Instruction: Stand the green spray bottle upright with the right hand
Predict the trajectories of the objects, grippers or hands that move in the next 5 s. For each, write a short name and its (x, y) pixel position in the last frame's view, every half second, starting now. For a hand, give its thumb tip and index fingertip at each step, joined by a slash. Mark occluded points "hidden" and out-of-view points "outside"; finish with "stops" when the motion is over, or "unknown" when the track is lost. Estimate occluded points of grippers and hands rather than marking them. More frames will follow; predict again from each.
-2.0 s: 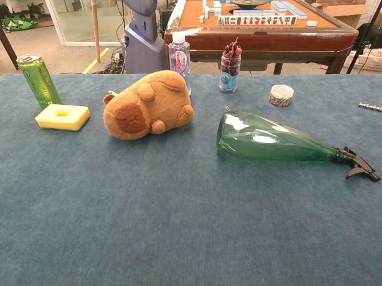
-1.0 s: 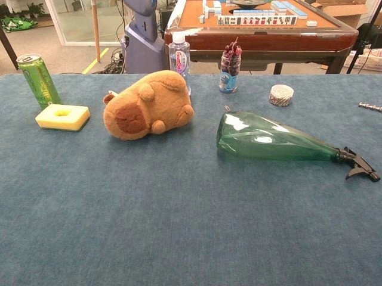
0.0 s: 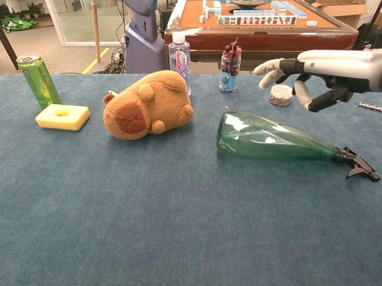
green spray bottle: (282, 142) (282, 142) (280, 142) (284, 157) (280, 153) (283, 158) (287, 166) (296, 174) (297, 175) (297, 175) (286, 173)
right robot hand: (298, 83)/(255, 72) (265, 88)/(231, 81) (245, 101)/(210, 96) (258, 124)/(211, 124) (268, 100)/(218, 99) (241, 115)/(203, 119) (252, 138)/(211, 140) (282, 151)/(239, 127) (334, 134)/(293, 89) (342, 153)/(300, 108) (321, 157)/(283, 113)

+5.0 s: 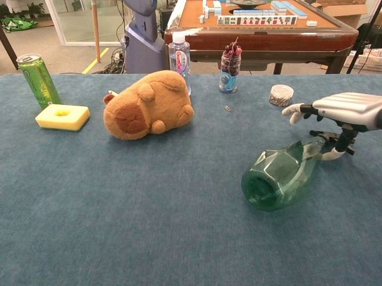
green spray bottle: (286, 173) (282, 172) (276, 167) (278, 165) (278, 165) (281, 157) (290, 135) (294, 137) (293, 135) (292, 140) (298, 162)
right robot hand: (321, 157)/(283, 113) (286, 142)/(249, 99) (248, 135)/(221, 92) (235, 117)/(205, 85) (255, 191)/(219, 173) (301, 204)/(266, 194) (325, 169)/(292, 159) (305, 136)/(272, 116) (275, 109)/(248, 94) (255, 105)/(231, 107) (236, 116)/(207, 123)

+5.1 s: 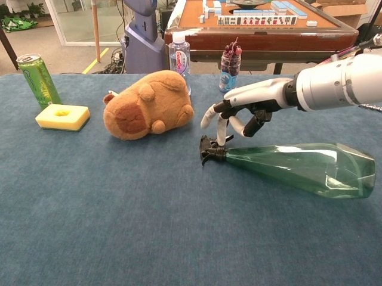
green spray bottle: (300, 167) (300, 167) (300, 167) (288, 162) (277, 159) (275, 160) (275, 160) (275, 159) (270, 155) (262, 133) (263, 108)
right robot hand: (232, 119)/(202, 126) (249, 148)/(207, 101) (300, 173)/(252, 120) (320, 173)/(277, 121) (312, 155)/(269, 105) (289, 163)/(234, 118) (272, 185)/(218, 148) (268, 191)/(233, 164) (265, 183)/(241, 163) (259, 150)/(239, 125) (258, 110)/(244, 85)

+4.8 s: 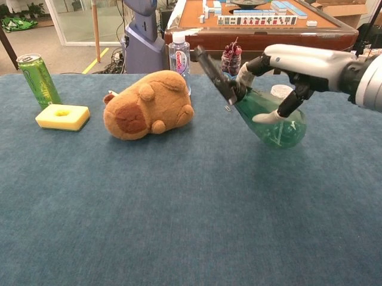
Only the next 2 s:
green spray bottle: (261, 109) (266, 106) (268, 107) (275, 106) (276, 107)
right robot hand: (254, 119)/(240, 87) (266, 96)/(249, 82) (274, 88)/(254, 82) (281, 90)/(263, 63) (294, 92)/(275, 53)

